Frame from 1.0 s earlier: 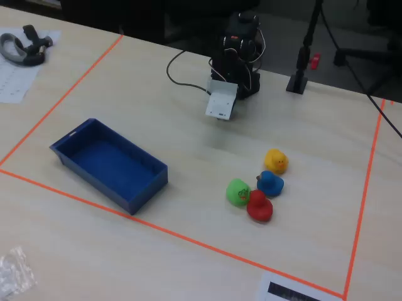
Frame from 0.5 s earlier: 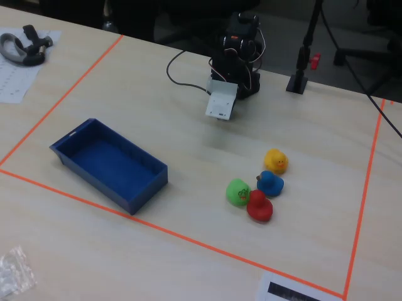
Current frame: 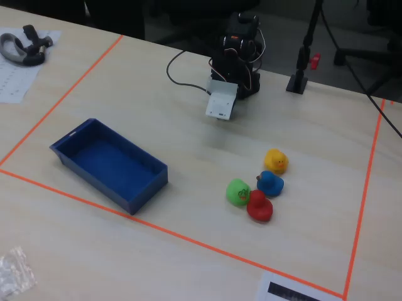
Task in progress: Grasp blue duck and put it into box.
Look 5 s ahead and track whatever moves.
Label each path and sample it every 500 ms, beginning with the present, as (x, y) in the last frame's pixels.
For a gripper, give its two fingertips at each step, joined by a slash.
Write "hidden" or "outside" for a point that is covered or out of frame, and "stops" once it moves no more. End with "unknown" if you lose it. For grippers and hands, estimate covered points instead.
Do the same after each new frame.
blue rubber duck: (270, 184) (270, 184) (270, 184) (270, 184) (270, 184) (271, 184) (272, 184) (270, 184) (263, 182) (260, 174) (257, 166)
gripper: (220, 120)/(220, 120) (220, 120)/(220, 120) (220, 120)/(220, 120) (222, 120)/(222, 120) (241, 138)/(260, 140) (251, 171)/(281, 174) (262, 180)/(292, 183) (256, 189)/(285, 193) (251, 197)/(258, 198) (248, 183)/(268, 186) (246, 173)/(266, 176)

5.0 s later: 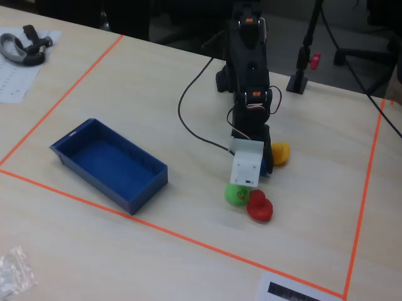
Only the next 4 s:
blue rubber duck: (257, 166) (252, 160) (189, 144) (111, 136) (123, 169) stops
gripper: (246, 173)/(266, 176) (242, 163)/(261, 165) (224, 160)/(228, 161) (110, 140)/(112, 142) (117, 164)/(123, 170) (105, 125)/(108, 131) (216, 116)/(216, 116) (221, 120)/(221, 120) (219, 120)/(226, 122)

